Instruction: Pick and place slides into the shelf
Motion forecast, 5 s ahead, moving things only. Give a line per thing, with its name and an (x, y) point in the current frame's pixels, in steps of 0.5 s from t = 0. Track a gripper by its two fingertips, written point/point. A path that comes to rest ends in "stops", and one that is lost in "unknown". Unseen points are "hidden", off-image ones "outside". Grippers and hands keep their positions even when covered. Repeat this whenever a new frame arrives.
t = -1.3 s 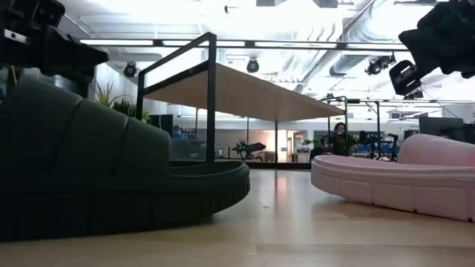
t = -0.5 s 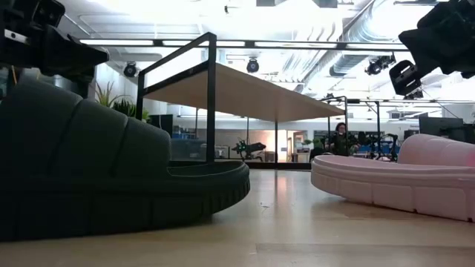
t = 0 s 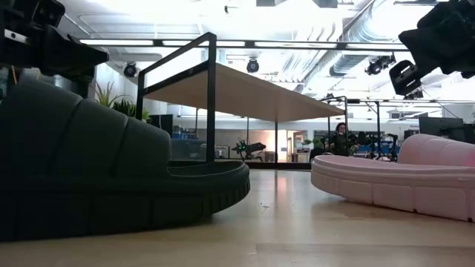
robot's left gripper: (108, 41)/(108, 41) (108, 40)/(108, 40) (108, 40)/(108, 40) (107, 37)/(107, 37) (108, 34)/(108, 33) (109, 34)/(109, 34) outside outside outside outside outside
robot's right gripper: (400, 39)/(400, 39) (400, 39)/(400, 39) (400, 39)/(400, 40) (382, 56)/(382, 56) (372, 39)/(372, 39) (364, 52)/(364, 52) (373, 29)/(373, 29) (368, 33)/(368, 34) (362, 34)/(362, 34) (366, 29)/(366, 29) (374, 21)/(374, 21)

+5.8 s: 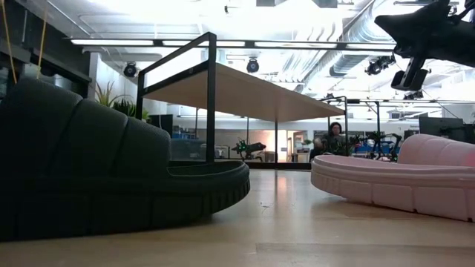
black slide sandal: (104, 169) (104, 169) (104, 169) (104, 169) (104, 169) (109, 170) (113, 171) (113, 173) (126, 127) (142, 70) (83, 18)
robot's left gripper: outside outside (17, 40)/outside (35, 82)/(48, 37) (51, 87)/(66, 48) (95, 95)/(112, 63) (91, 107)/(107, 79) (97, 97)/(100, 92) (100, 78)/(101, 76) outside outside
robot's right gripper: (375, 21)/(375, 21) (375, 21)/(375, 21) (375, 20)/(375, 20) (375, 21)/(375, 21) (375, 23)/(375, 23) (374, 27)/(374, 27) stops

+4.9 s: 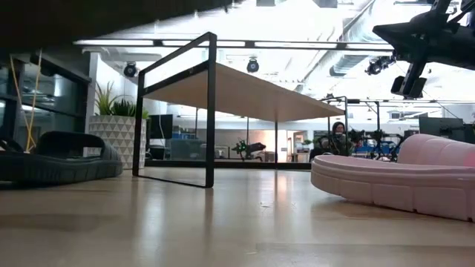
black slide sandal: (83, 18) hidden hidden (230, 4) (232, 6) (234, 6) (236, 4) (241, 2) (247, 12) (270, 25) (288, 27)
robot's right gripper: (373, 30)/(373, 30) (376, 22)/(376, 22) outside outside outside outside outside outside (286, 9)/(287, 10) (306, 17)/(307, 19) (317, 22)/(318, 23)

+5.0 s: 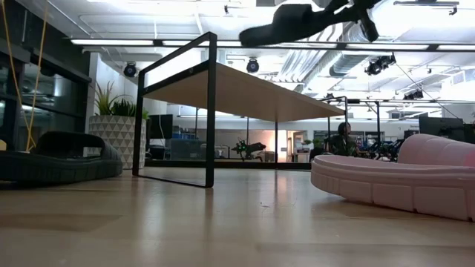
black slide sandal: (288, 27) (330, 11) (334, 17) (321, 42) (309, 67) (310, 79) (312, 90) (314, 92) (316, 94) stops
robot's right gripper: (317, 22)/(318, 23) (359, 5)/(360, 7) (360, 25)/(360, 26) (340, 50)/(341, 52) (334, 65)/(334, 67) (333, 76)/(333, 78) (330, 89)/(331, 90) (333, 94)/(333, 96) (334, 96)/(335, 99) (333, 95)/(336, 100) (332, 93)/(338, 103)

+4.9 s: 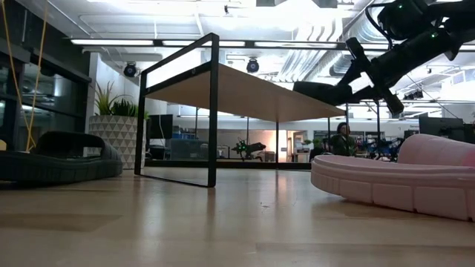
robot's left gripper: outside outside outside outside outside outside outside outside outside outside (20, 67)/(17, 68)
robot's right gripper: (332, 93)/(338, 102) (334, 95)/(340, 105) (344, 93)/(351, 102) (349, 77)/(355, 88) (347, 33)/(350, 45) (350, 16)/(351, 31) (351, 14)/(351, 28) (351, 13)/(351, 28) (352, 11)/(352, 26) (350, 25)/(352, 37) (349, 28)/(352, 40)

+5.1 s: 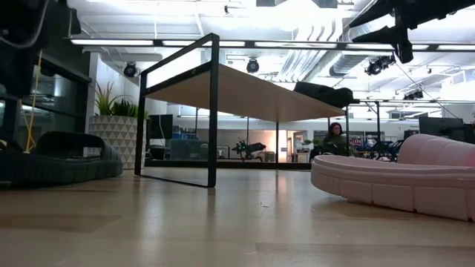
black slide sandal: (59, 161) (59, 161) (59, 161) (59, 161) (61, 161) (60, 159) (54, 151) (47, 143) (47, 109) (66, 36) (157, 1)
robot's left gripper: (24, 74)/(21, 75) (76, 77)/(74, 78) (76, 97)/(73, 100) (81, 99)/(67, 109) (82, 107)/(70, 118) (90, 116)/(77, 125) (84, 119)/(83, 120) (68, 120)/(68, 120) (54, 57)/(54, 57) outside outside
robot's right gripper: (349, 28)/(352, 40) (350, 24)/(351, 37) (351, 19)/(352, 33) (352, 19)/(352, 32) (352, 19)/(352, 33) (353, 16)/(353, 30) (353, 15)/(353, 30) (354, 14)/(353, 29) (354, 14)/(353, 29) (356, 14)/(355, 29) outside

